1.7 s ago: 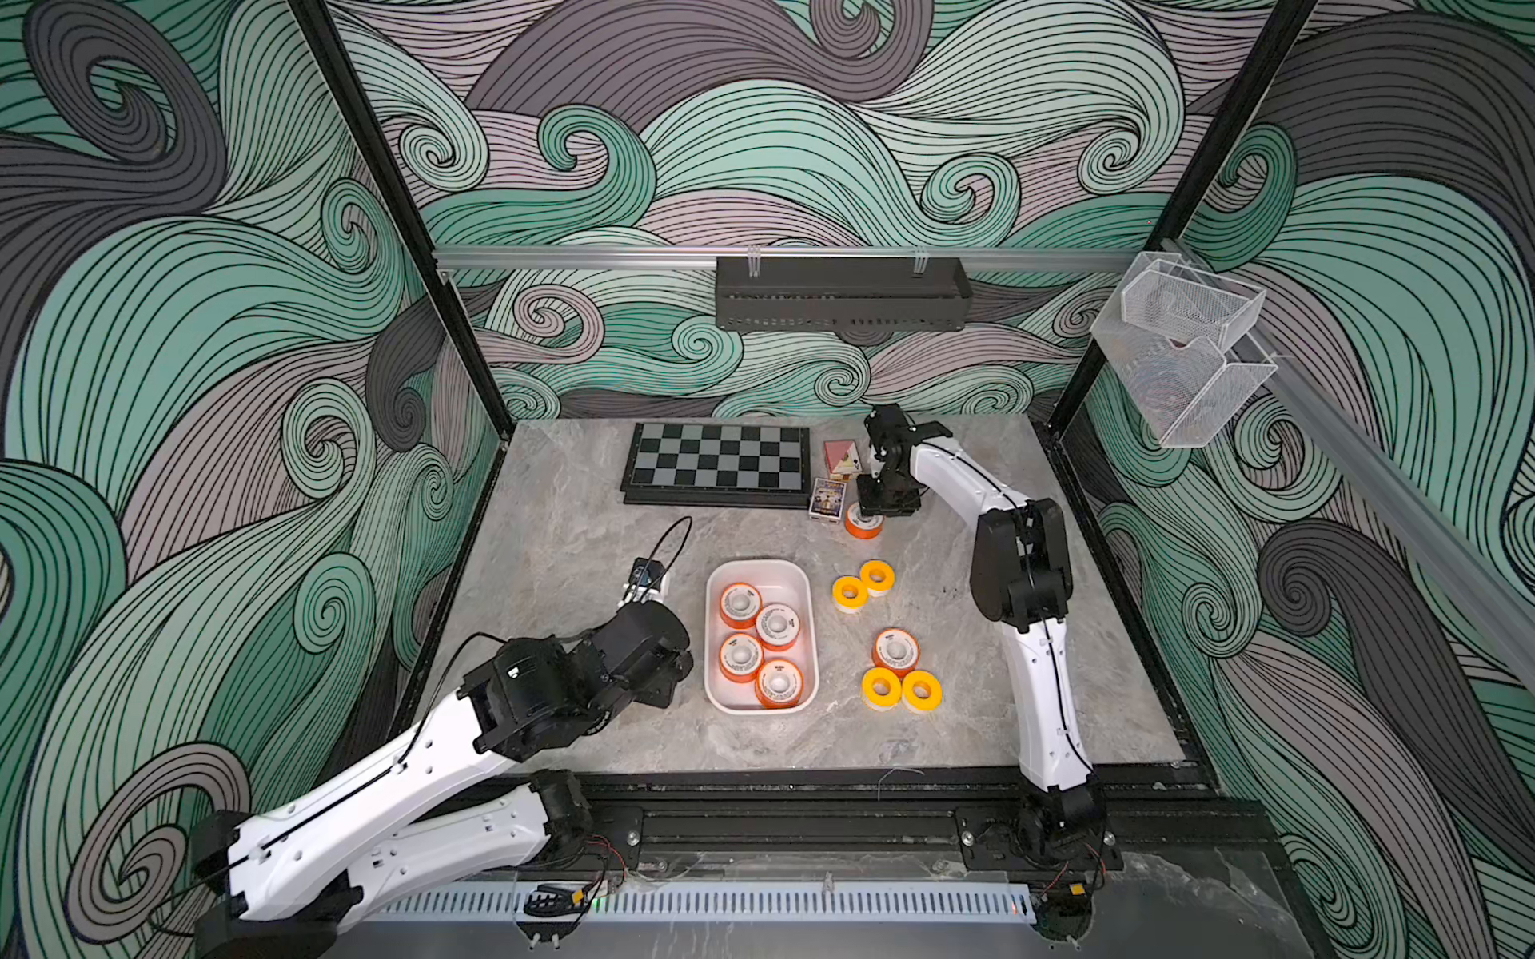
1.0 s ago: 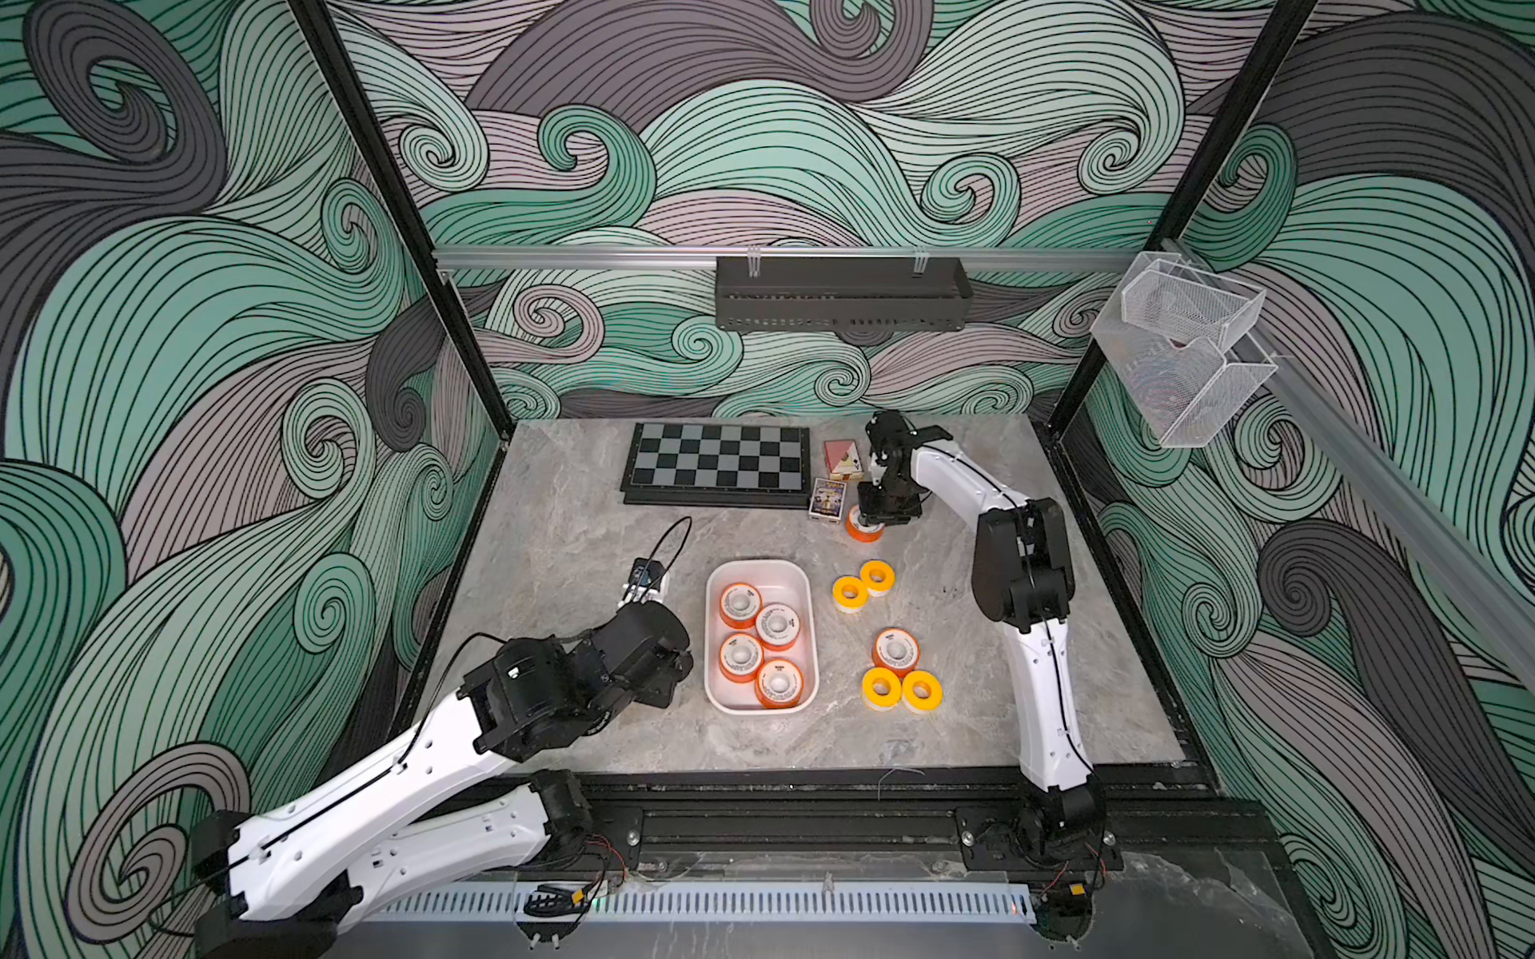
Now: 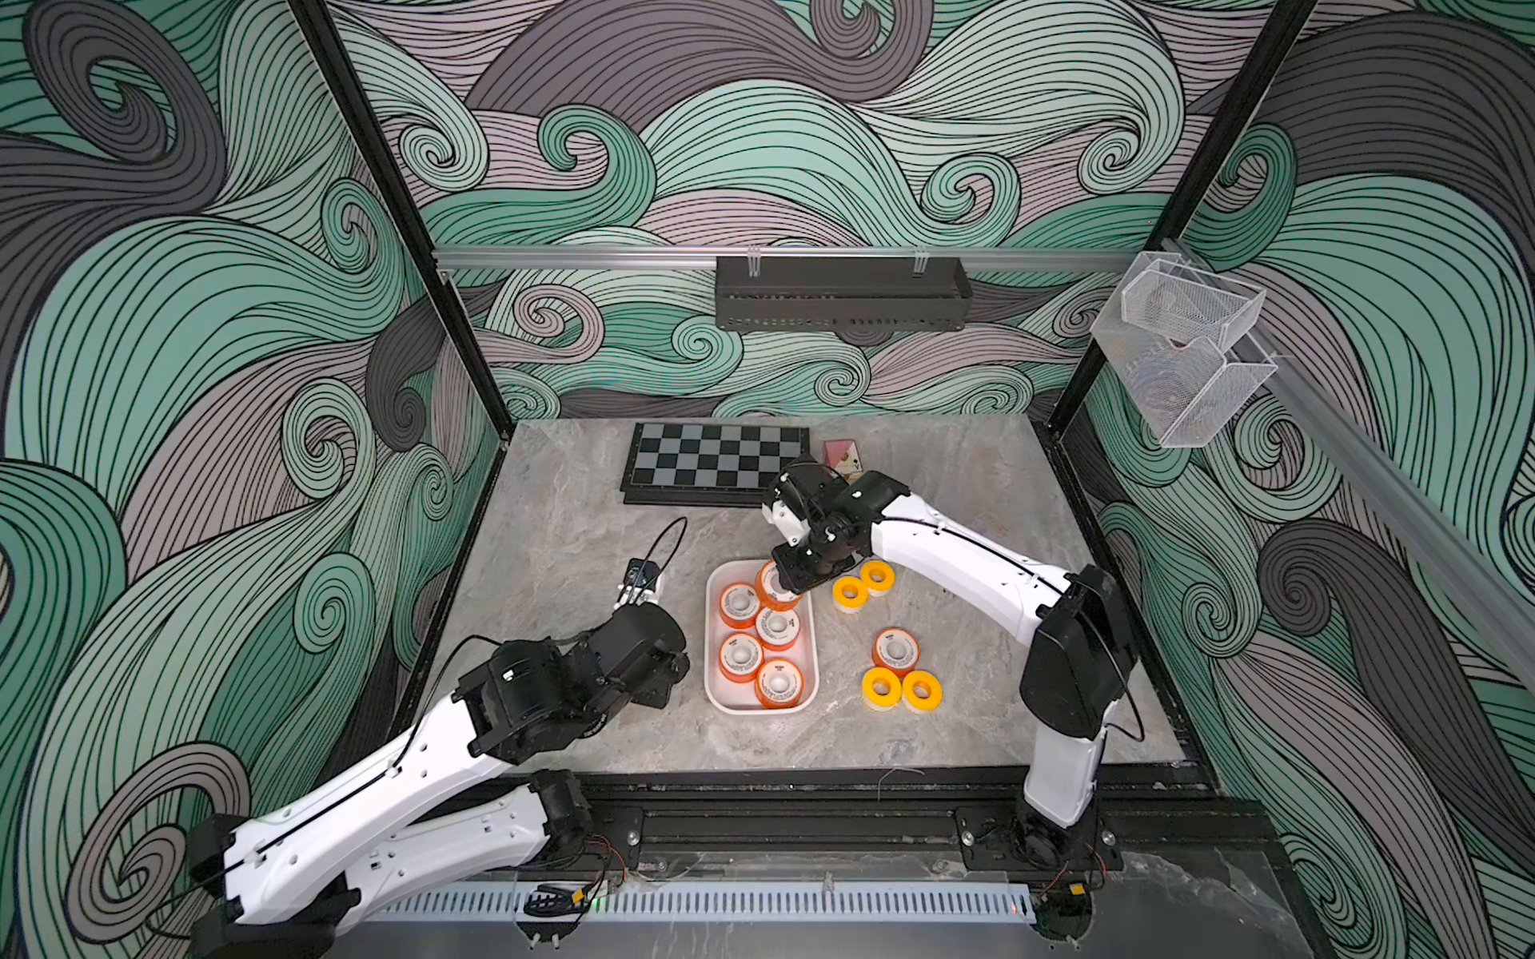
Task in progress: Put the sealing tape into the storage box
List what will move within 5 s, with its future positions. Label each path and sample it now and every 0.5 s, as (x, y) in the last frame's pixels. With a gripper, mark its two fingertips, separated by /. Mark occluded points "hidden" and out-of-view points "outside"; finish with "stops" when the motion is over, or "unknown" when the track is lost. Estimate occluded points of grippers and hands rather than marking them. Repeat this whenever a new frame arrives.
orange and white tape roll: (779, 585) (754, 593) (739, 595) (739, 593) (739, 595) (739, 595) hidden hidden hidden hidden hidden
robot's left gripper: (639, 642)/(675, 649) (639, 643)/(674, 650) (638, 643)/(674, 650) (638, 643)/(674, 650) (639, 643)/(674, 650) (644, 645)/(679, 653) (765, 621)/(795, 632) (846, 602)/(872, 613) (839, 589)/(864, 600) (828, 584)/(872, 605) (824, 589)/(865, 608)
robot's right gripper: (784, 584)/(799, 577) (753, 606)/(767, 599) (738, 595)/(752, 587) (744, 592)/(760, 583) (743, 594)/(763, 584) (787, 556)/(810, 546) (916, 630)/(943, 630) (936, 651)/(961, 654) (932, 647)/(956, 650) stops

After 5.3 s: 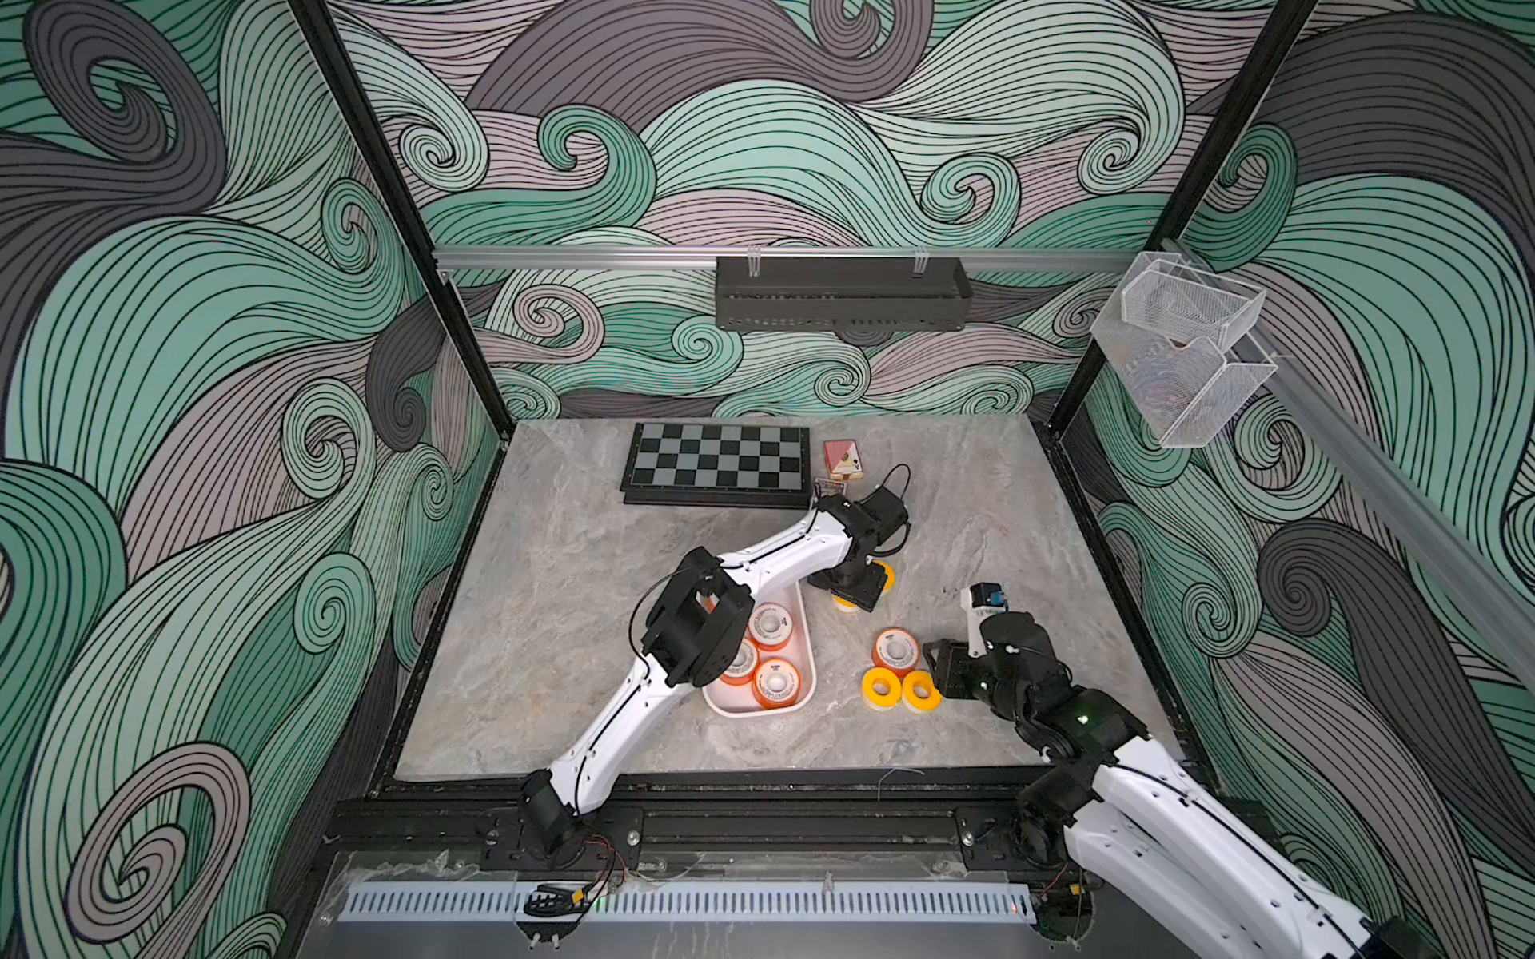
yellow tape roll: (847, 592) hidden hidden hidden (729, 588) stops
robot's left gripper: (831, 586)/(866, 602) (834, 584)/(864, 598) (810, 570)/(845, 584) (729, 598)/(764, 609) (716, 588)/(750, 593) (714, 584)/(749, 587) (714, 585)/(751, 588) (710, 585)/(751, 589) (697, 560)/(743, 562) (643, 618)/(694, 622) (641, 621)/(692, 625)
robot's right gripper: (924, 649)/(948, 650) (923, 649)/(948, 650) (922, 649)/(947, 650) (920, 649)/(945, 650) (918, 650)/(943, 650) (918, 649)/(943, 650) (918, 649)/(944, 649) (918, 649)/(944, 649) (906, 651)/(934, 650) (877, 630)/(929, 625) (877, 653)/(926, 647)

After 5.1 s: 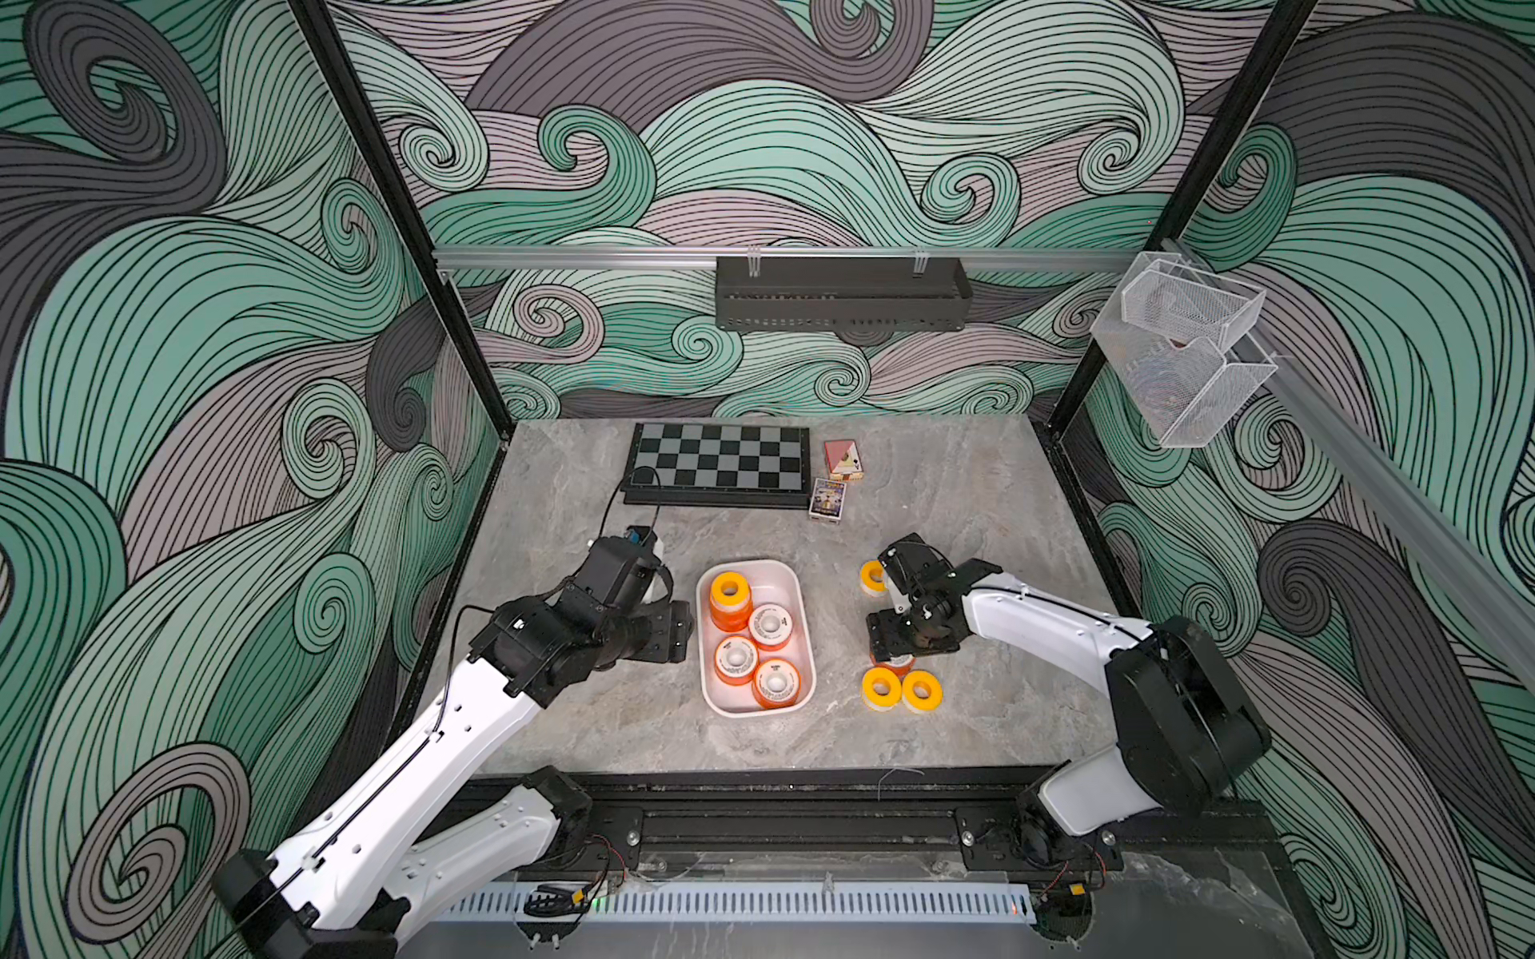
orange and white tape roll: (895, 647) (889, 649) (886, 648) (885, 647) (880, 643) (843, 642) (767, 660) (727, 675) (729, 683) stops
robot's right gripper: (873, 649)/(920, 644) (867, 645)/(908, 640) (865, 644)/(906, 639) (866, 645)/(906, 640) (869, 646)/(909, 640) (834, 623)/(872, 612) (772, 622)/(805, 609) (753, 639)/(788, 621) (744, 664)/(775, 641) (739, 696)/(764, 667) (731, 682)/(753, 657)

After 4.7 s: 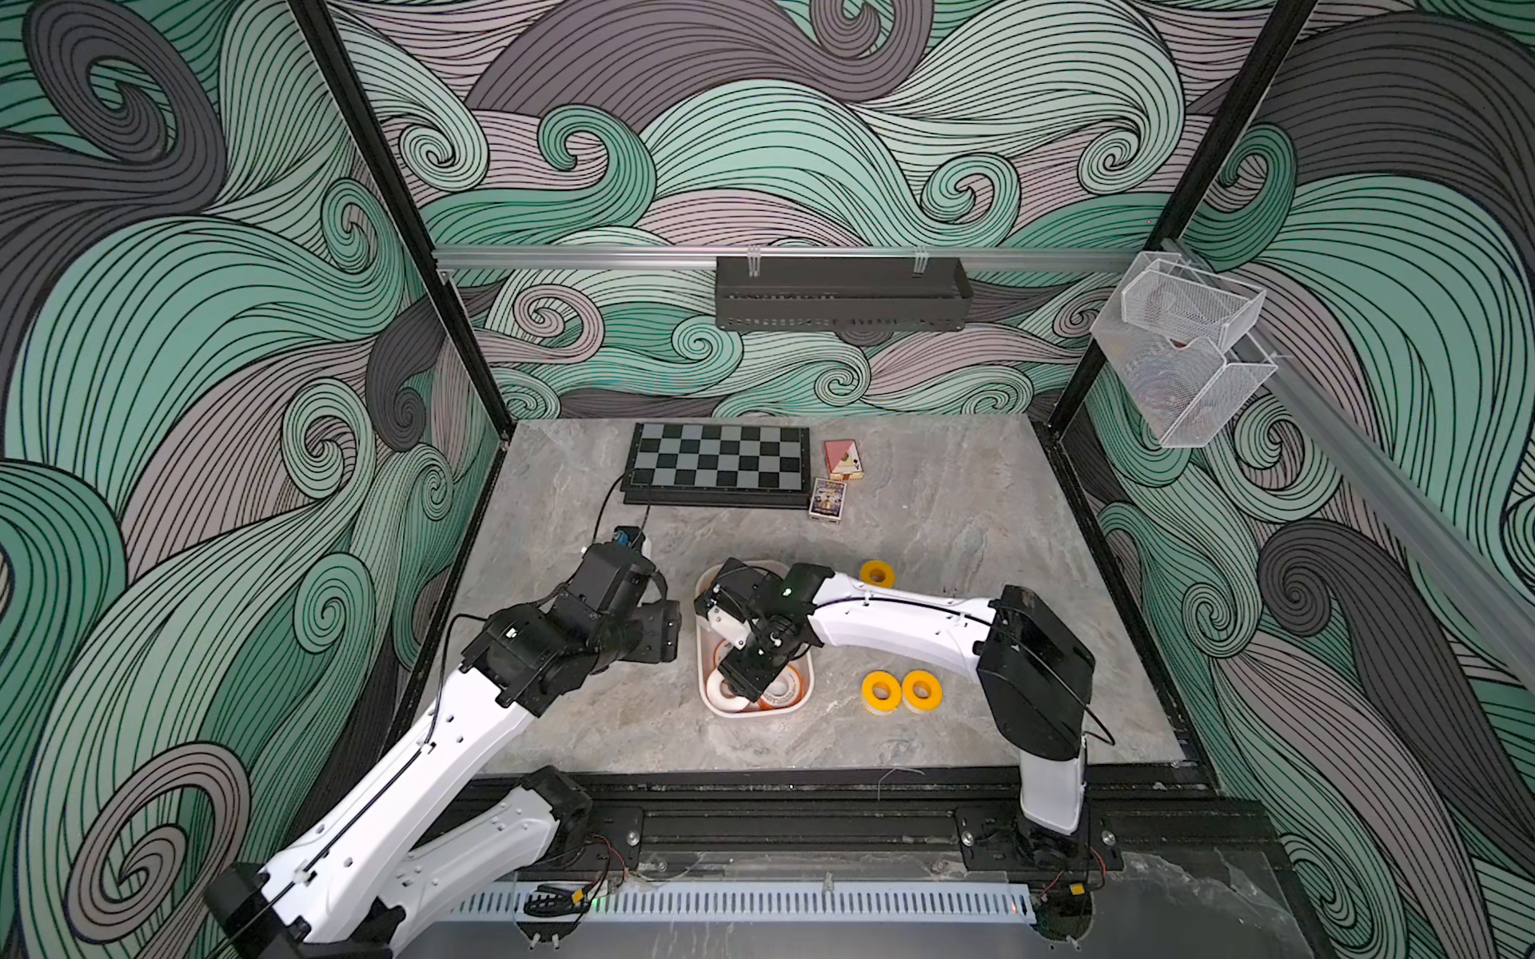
orange and white tape roll: (729, 688) (729, 688) (728, 679) (728, 667) (739, 652) (739, 652) (736, 649) (731, 644) stops
robot's left gripper: (626, 617)/(679, 621) (624, 617)/(677, 620) (624, 616)/(677, 620) (624, 616)/(677, 620) (624, 616)/(677, 620) (624, 616)/(677, 620) (624, 616)/(677, 620) (624, 617)/(677, 620) (624, 617)/(677, 620) (625, 617)/(678, 621) (723, 618)/(771, 636)
robot's right gripper: (735, 690)/(759, 662) (732, 682)/(753, 656) (734, 673)/(749, 655) (735, 656)/(749, 641) (763, 613)/(781, 602) (747, 659)/(773, 634) (760, 685)/(779, 661) (755, 679)/(770, 661) (742, 661)/(756, 645) (760, 645)/(777, 627) (908, 620)/(944, 623)

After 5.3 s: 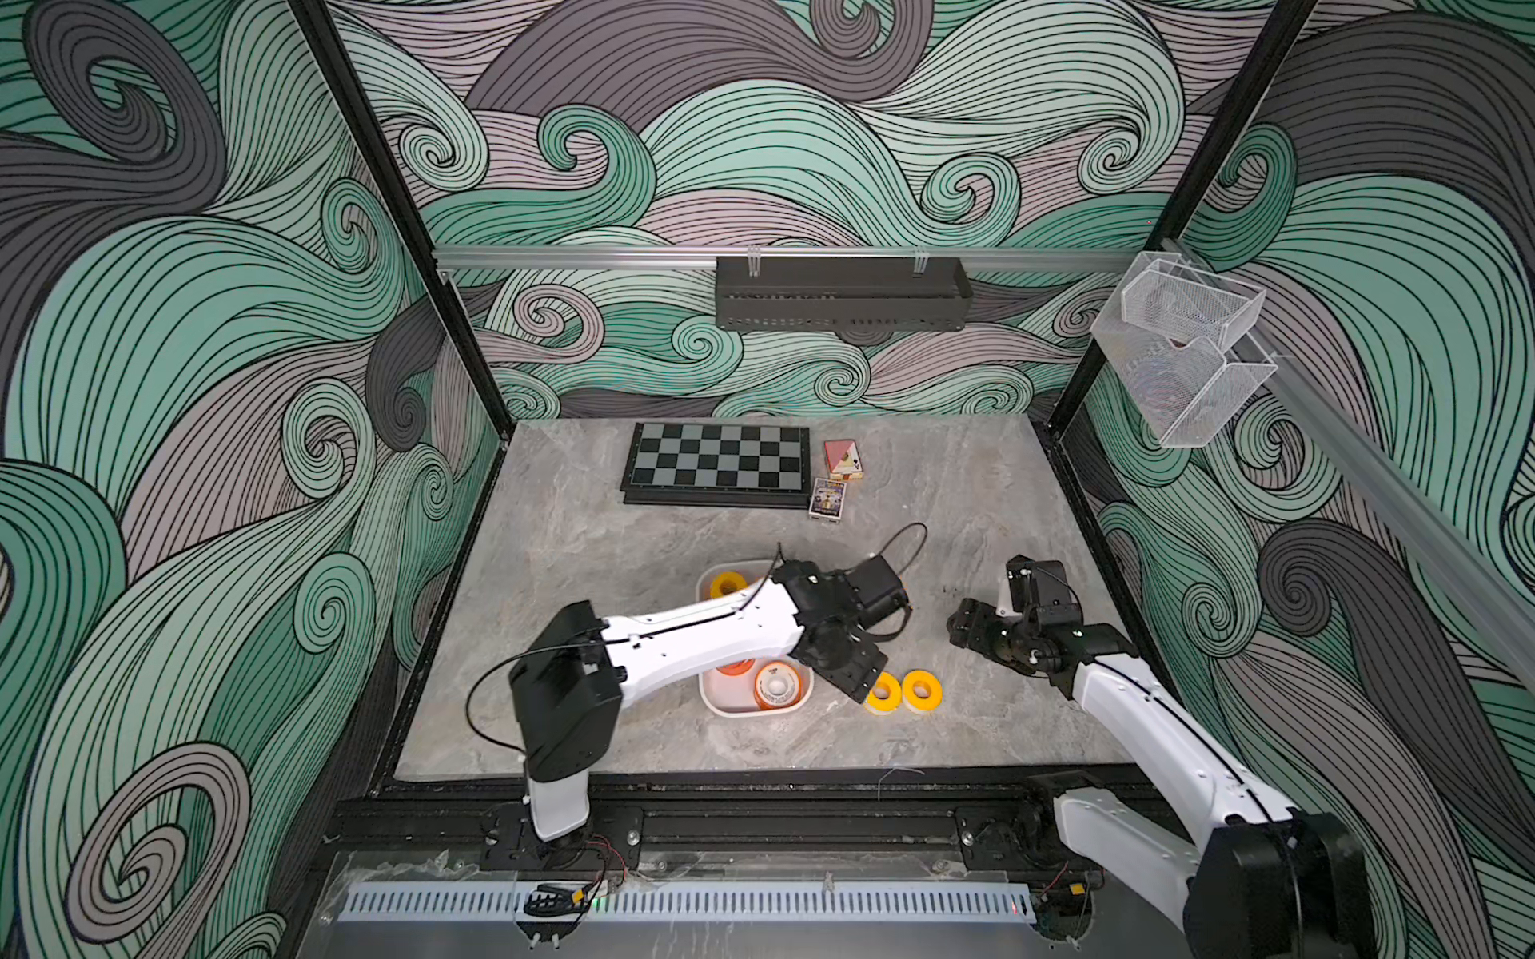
yellow tape roll: (880, 693) (880, 693) (878, 691) (876, 689) hidden (772, 607) stops
robot's left gripper: (818, 653)/(865, 683) (854, 664)/(898, 703) (859, 680)/(894, 713) (864, 682)/(892, 708) (815, 599)/(849, 619) (762, 599)/(795, 612) (756, 604)/(789, 616) (757, 614)/(790, 626) (753, 613)/(792, 626) (741, 574)/(787, 593) (654, 625)/(707, 646)
robot's right gripper: (949, 623)/(991, 641) (952, 617)/(992, 640) (949, 615)/(988, 638) (947, 616)/(985, 638) (944, 619)/(980, 640) (942, 619)/(976, 639) (940, 620)/(974, 641) (938, 616)/(972, 637) (938, 616)/(971, 637) (912, 638)/(954, 649) (898, 679)/(943, 683)

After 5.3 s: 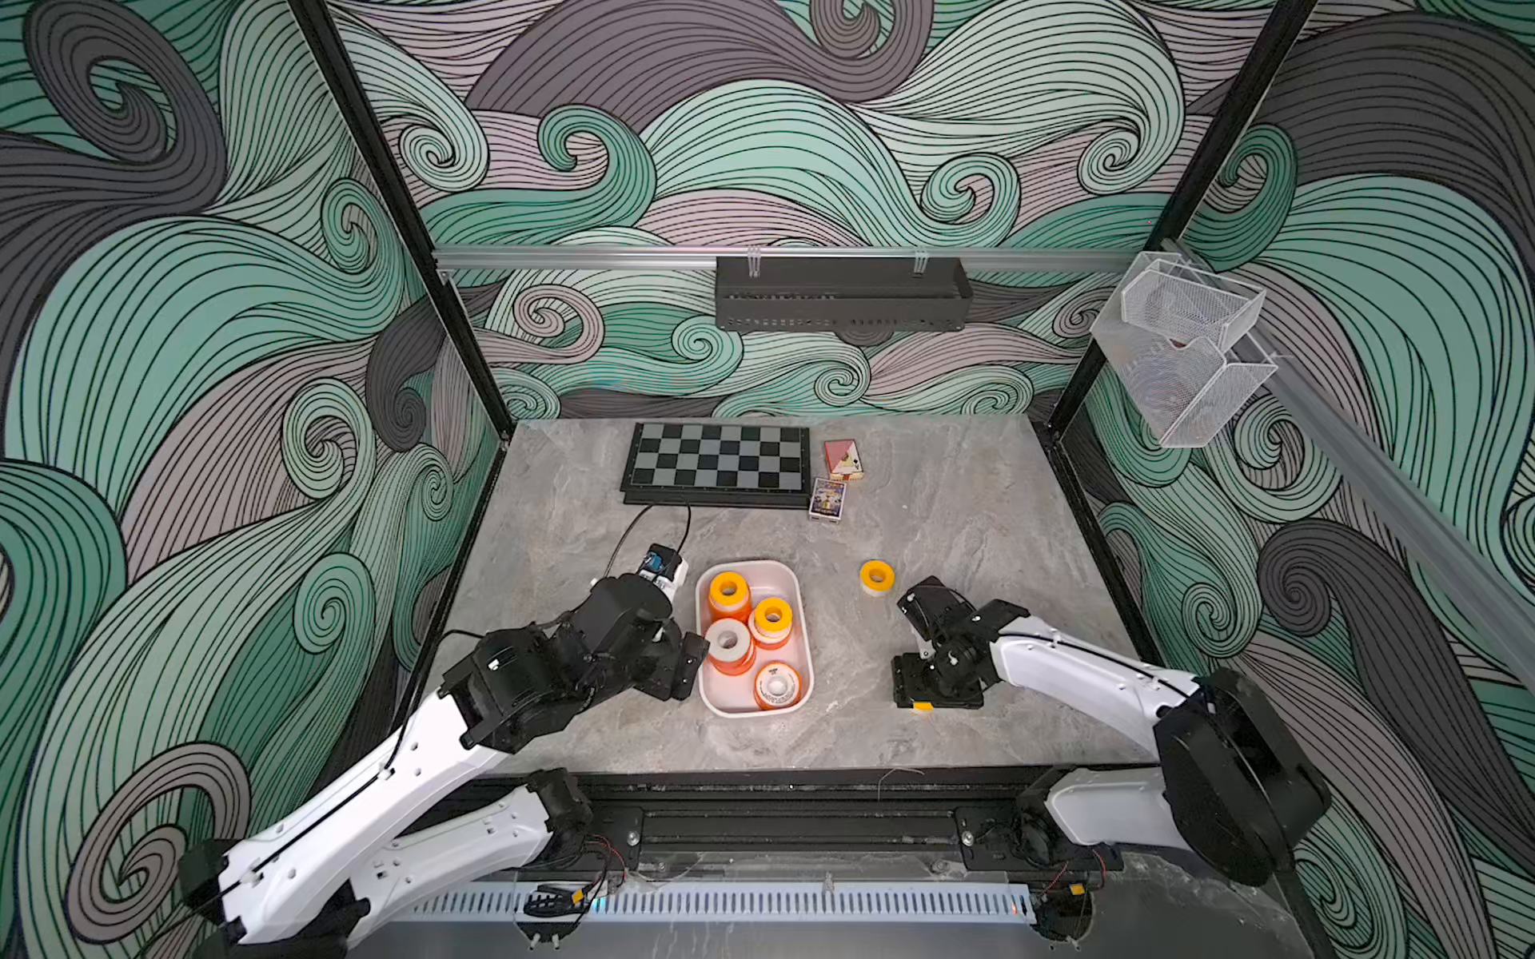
yellow tape roll: (921, 690) (921, 686) (921, 683) hidden hidden (778, 679) stops
robot's left gripper: (653, 626)/(706, 647) (652, 625)/(704, 644) (652, 624)/(704, 644) (642, 619)/(696, 637) (590, 610)/(652, 617) (590, 609)/(652, 616) (591, 609)/(653, 616) (600, 611)/(661, 620) (727, 588)/(780, 606) (831, 558)/(878, 574) (844, 561)/(888, 582)
robot's right gripper: (896, 698)/(942, 699) (902, 696)/(945, 695) (901, 684)/(937, 682) (819, 650)/(852, 638) (757, 676)/(789, 657) (764, 684)/(794, 663) (763, 692)/(798, 667) (793, 634)/(835, 614) (932, 641)/(978, 646) (933, 655)/(973, 664) (926, 653)/(965, 661)

